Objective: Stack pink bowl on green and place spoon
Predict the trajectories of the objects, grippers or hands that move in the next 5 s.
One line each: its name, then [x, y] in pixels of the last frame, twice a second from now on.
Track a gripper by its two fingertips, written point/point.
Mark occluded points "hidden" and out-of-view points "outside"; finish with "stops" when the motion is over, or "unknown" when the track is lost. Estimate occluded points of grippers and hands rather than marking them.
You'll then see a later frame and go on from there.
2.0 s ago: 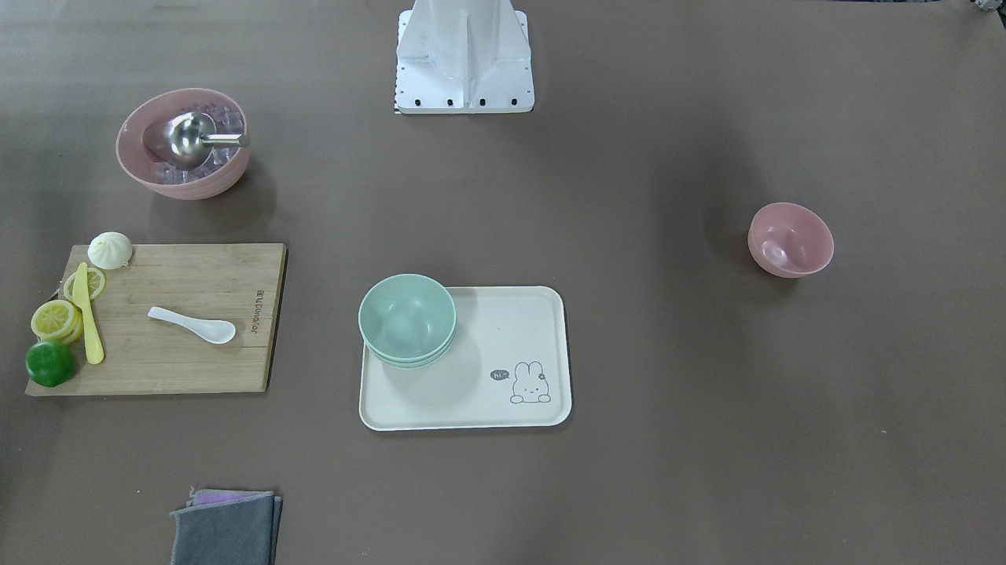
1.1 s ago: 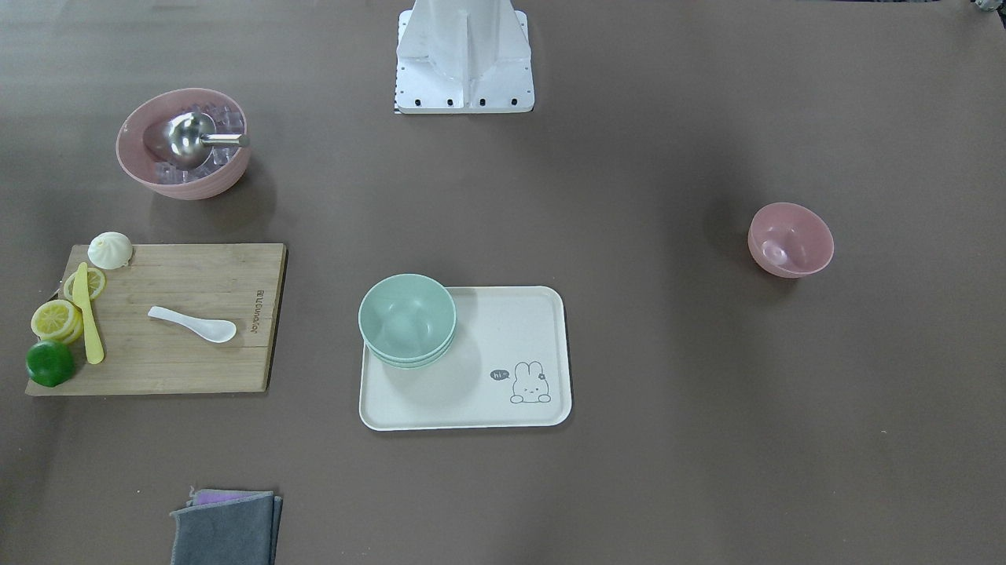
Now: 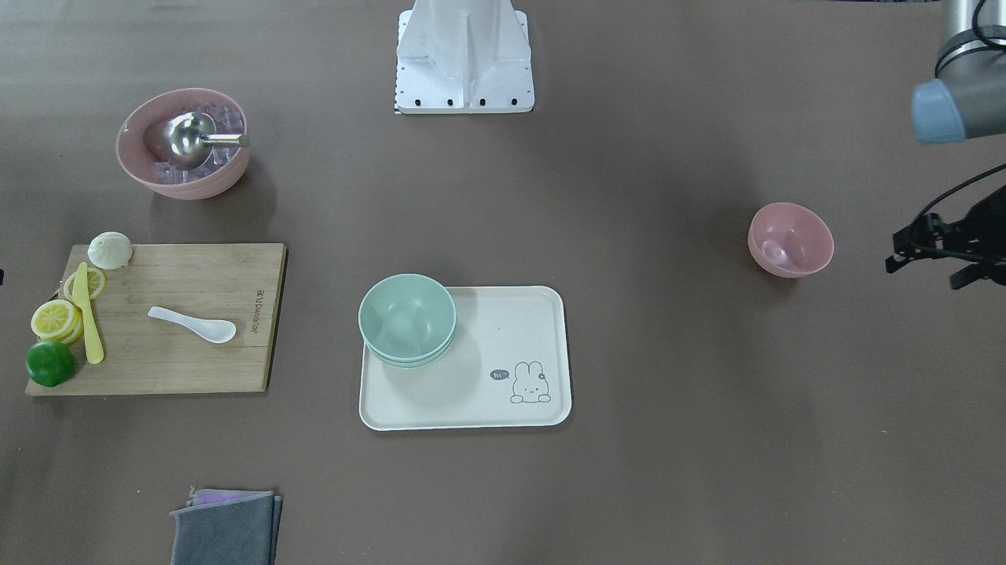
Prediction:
small pink bowl: [791, 240] [791, 240] [791, 240] [790, 239] [790, 237] [781, 236] [743, 237] [665, 241] [551, 249] [463, 260] [439, 282]
robot's left gripper: [955, 283]/[895, 267] [883, 265]/[829, 249] [847, 247]/[816, 235] [834, 243]/[825, 239] [835, 244]/[826, 240] [829, 243]/[827, 242] [793, 237]/[791, 236] [728, 251]/[726, 250] [590, 235]/[588, 235] [503, 257]/[501, 257] [471, 283]/[468, 283]
robot's right gripper: outside [36, 282]/outside stops

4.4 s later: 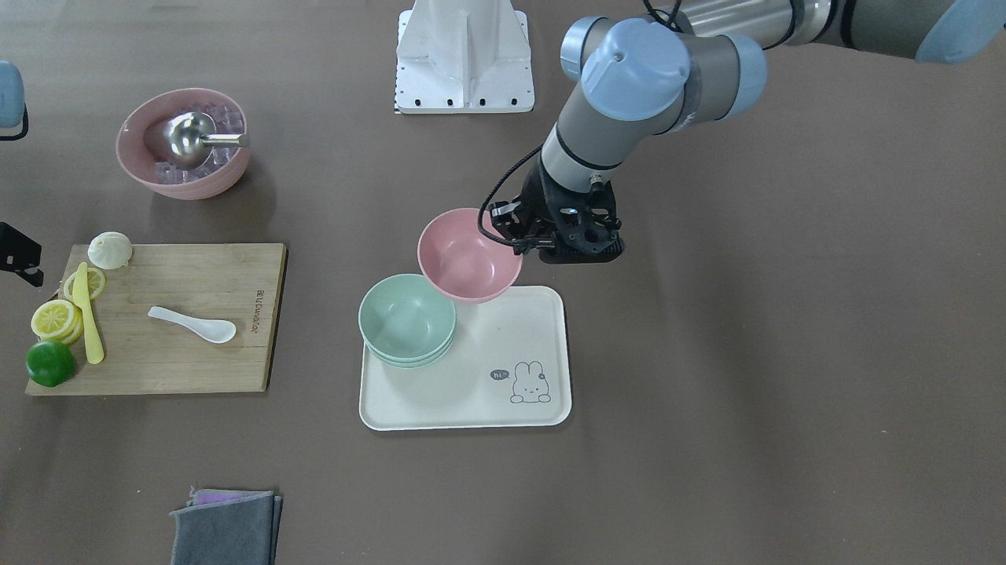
small pink bowl: [470, 254] [446, 275] [423, 296] [410, 309] stops
robot's left gripper: [521, 249]/[519, 249] [474, 277]/[472, 277] [466, 292]/[463, 293] [461, 295]/[459, 295] [459, 301]/[456, 301] [458, 300]/[455, 300] [462, 301]/[439, 302] [511, 296]/[451, 293] [685, 294]/[629, 280] [873, 295]/[819, 272] [954, 278]/[898, 252]
robot's right gripper: [39, 282]/outside [38, 282]/outside [38, 282]/outside [39, 283]/outside [39, 284]/outside [39, 284]/outside [39, 285]/outside [54, 286]/outside [105, 294]/[31, 313] [166, 292]/[100, 318] [190, 300]/[134, 337]

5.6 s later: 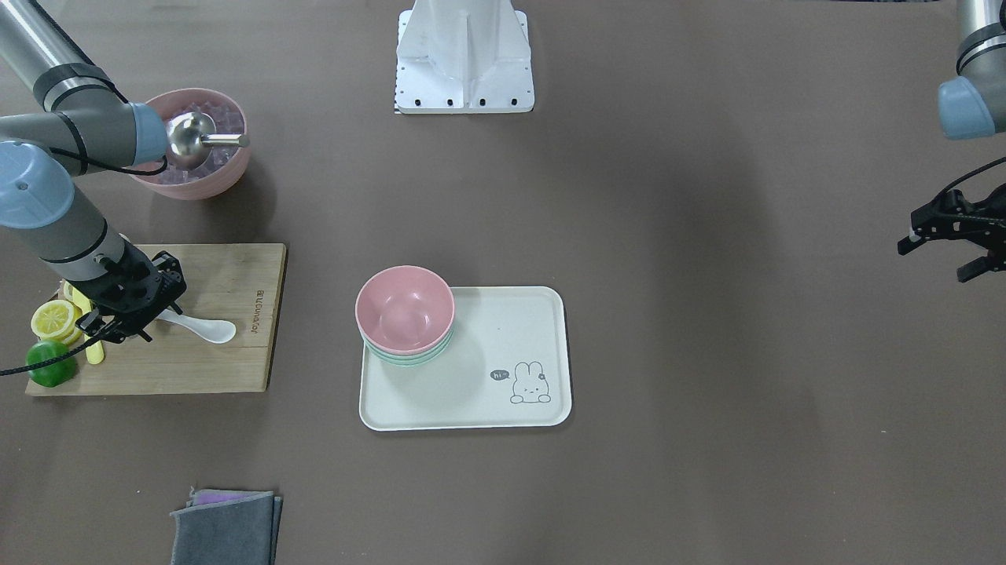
white soup spoon: [198, 325] [197, 325] [197, 327] [198, 329] [198, 331] [198, 335] [208, 337] [234, 334] [318, 302] [355, 293] [383, 290]
robot's right gripper: [178, 312]/[146, 341] [175, 318]/[151, 338] [182, 315]/[158, 336] [185, 314]/[162, 335] [183, 316]/[161, 337] [182, 319]/[164, 335] [184, 325]/[176, 333] [229, 313]/[218, 319] [327, 270]/[315, 271] [391, 254]/[379, 252] [407, 259]/[395, 257]

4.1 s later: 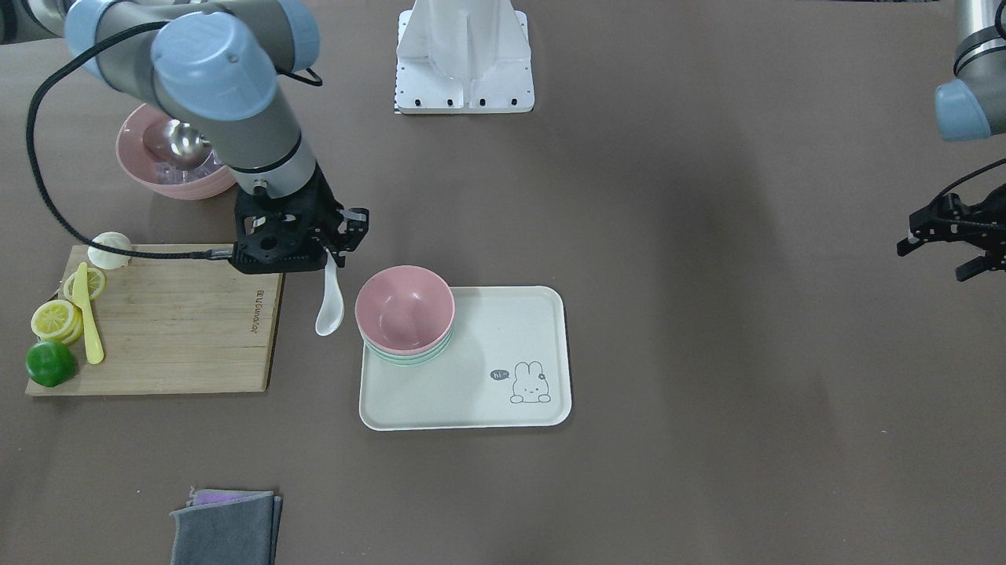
white soup spoon: [330, 297] [359, 293] [387, 289] [405, 293] stops
robot's left gripper: [956, 275]/[901, 251] [956, 274]/[901, 250] [956, 274]/[901, 251] [956, 275]/[901, 252] [956, 275]/[901, 252] [958, 274]/[904, 252] outside/[958, 232] outside outside outside outside
robot's right gripper: [340, 266]/[327, 267] [395, 253]/[384, 251] [409, 260]/[397, 258] [412, 268]/[401, 266] [420, 281]/[398, 278] [429, 295]/[366, 287] [349, 338]/[278, 333] [162, 380]/[79, 384] outside outside outside

